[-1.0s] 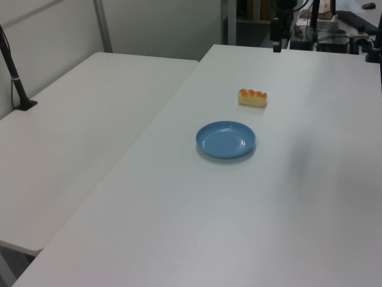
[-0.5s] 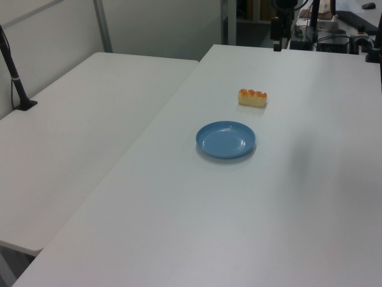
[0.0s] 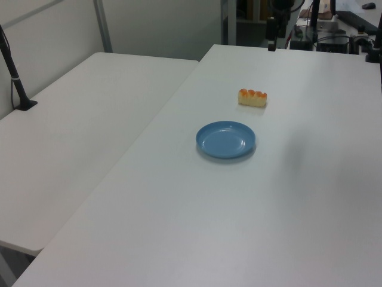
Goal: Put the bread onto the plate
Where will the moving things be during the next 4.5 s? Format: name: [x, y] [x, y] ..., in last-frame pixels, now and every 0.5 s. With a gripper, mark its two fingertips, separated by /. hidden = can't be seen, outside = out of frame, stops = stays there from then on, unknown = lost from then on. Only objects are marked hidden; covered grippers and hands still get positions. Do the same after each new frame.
yellow bread loaf: [252, 98] [252, 98] [252, 98] [252, 98] [251, 98] [242, 100] [225, 108] [223, 133] [222, 139] [222, 139]
gripper: [281, 39]/[272, 51] [268, 57]/[257, 69] [265, 83]/[255, 95] [259, 86]/[249, 98] [255, 93]/[247, 103] [245, 99]/[241, 104] [225, 109]/[221, 114] [223, 135]/[219, 142] [225, 127]/[217, 140] [245, 87]/[236, 102]

